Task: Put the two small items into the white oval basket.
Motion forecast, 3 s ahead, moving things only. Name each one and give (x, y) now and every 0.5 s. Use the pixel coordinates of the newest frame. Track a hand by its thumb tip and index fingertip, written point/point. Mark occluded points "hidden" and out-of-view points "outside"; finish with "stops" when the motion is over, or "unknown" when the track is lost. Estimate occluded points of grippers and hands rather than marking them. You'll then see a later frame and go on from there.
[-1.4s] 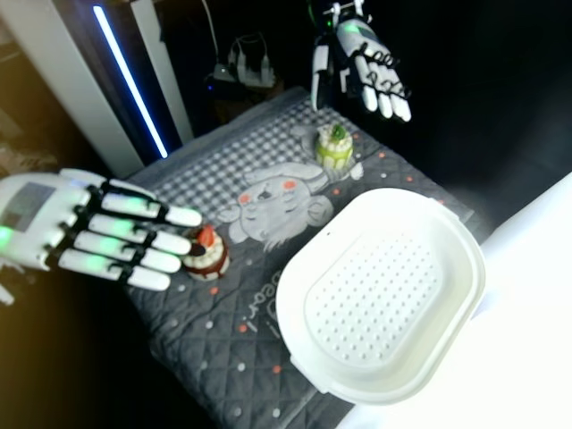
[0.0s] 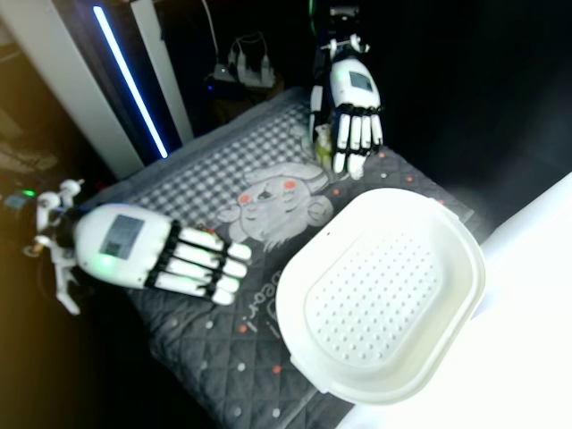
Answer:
chocolate cake with strawberry: (206, 254) hidden hidden hidden hidden (334, 281) (334, 281)
green cake with cream: (334, 147) (337, 127) (351, 125) (382, 163) (411, 205) (411, 241) (386, 243)
left robot hand: (197, 234)/(248, 253) (202, 231)/(239, 241) (230, 231)/(257, 238) (299, 242)/(327, 253) (339, 257)/(372, 269) (343, 240)/(395, 247) (280, 214)/(337, 222)
right robot hand: (312, 142)/(338, 171) (317, 135)/(341, 144) (330, 141)/(354, 141) (359, 177)/(388, 181) (380, 207)/(433, 225) (363, 200)/(460, 242) (354, 141)/(451, 152)

